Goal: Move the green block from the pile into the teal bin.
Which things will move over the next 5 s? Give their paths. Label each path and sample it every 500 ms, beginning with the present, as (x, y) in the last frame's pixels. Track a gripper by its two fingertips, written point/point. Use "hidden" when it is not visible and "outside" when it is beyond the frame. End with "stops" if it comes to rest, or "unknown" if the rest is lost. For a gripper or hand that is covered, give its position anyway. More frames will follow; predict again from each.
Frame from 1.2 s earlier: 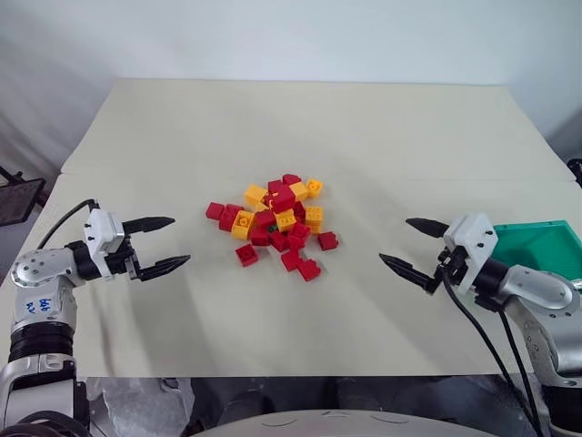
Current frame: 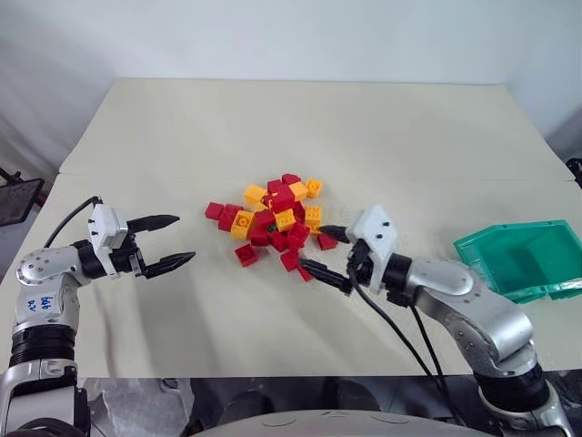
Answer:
green block: (274, 224) (268, 223) (260, 222) (260, 222) hidden (263, 221) (270, 220) (269, 220) (266, 220) (262, 221) (271, 214)
red block: (283, 198) hidden hidden (337, 181) (337, 181) (341, 181) (349, 181) (351, 181) (346, 180) stops
small yellow block: (313, 188) hidden hidden (319, 169) (324, 167) (326, 167) stops
yellow block: (313, 219) hidden hidden (314, 214) (317, 210) hidden (327, 211) (326, 211) hidden hidden hidden
left gripper: (180, 218)/(195, 253) (185, 216)/(198, 255) (190, 216)/(202, 257) (191, 213)/(204, 253) (192, 212)/(206, 251) (192, 212)/(206, 252) (193, 213)/(205, 253) (190, 216)/(201, 257) (190, 221)/(204, 262) (192, 223)/(206, 264) (201, 221)/(215, 263)
right gripper: (318, 229)/(296, 260) (284, 218)/(275, 243) (258, 197)/(256, 221) (276, 201)/(276, 226) (269, 206)/(269, 231) (318, 204)/(311, 227) (366, 207)/(351, 234) (360, 199)/(339, 233) (287, 189)/(275, 222) (255, 201)/(250, 233) (265, 197)/(259, 224)

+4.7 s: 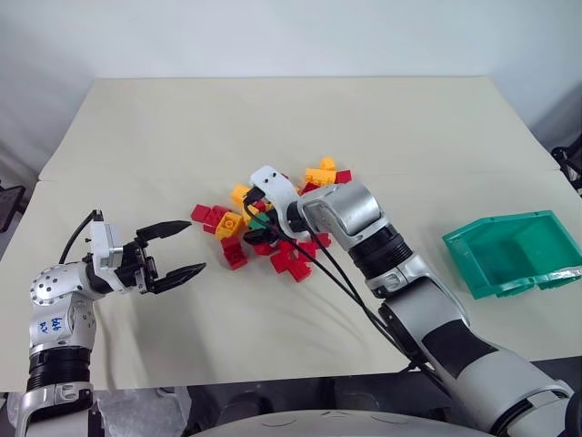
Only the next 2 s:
green block: (259, 221) (303, 205) (444, 195) (543, 254) (509, 276)
red block: (342, 180) (349, 181) (357, 182) stops
small yellow block: (327, 166) (332, 166) (341, 167) stops
left gripper: (192, 223)/(206, 264) (222, 215)/(235, 257) (306, 198)/(315, 243) (350, 214)/(352, 259) (345, 203)/(347, 249)
right gripper: (248, 206)/(243, 238) (300, 190)/(292, 214) (442, 188)/(429, 204) (557, 237)/(538, 251) (568, 221)/(533, 239)

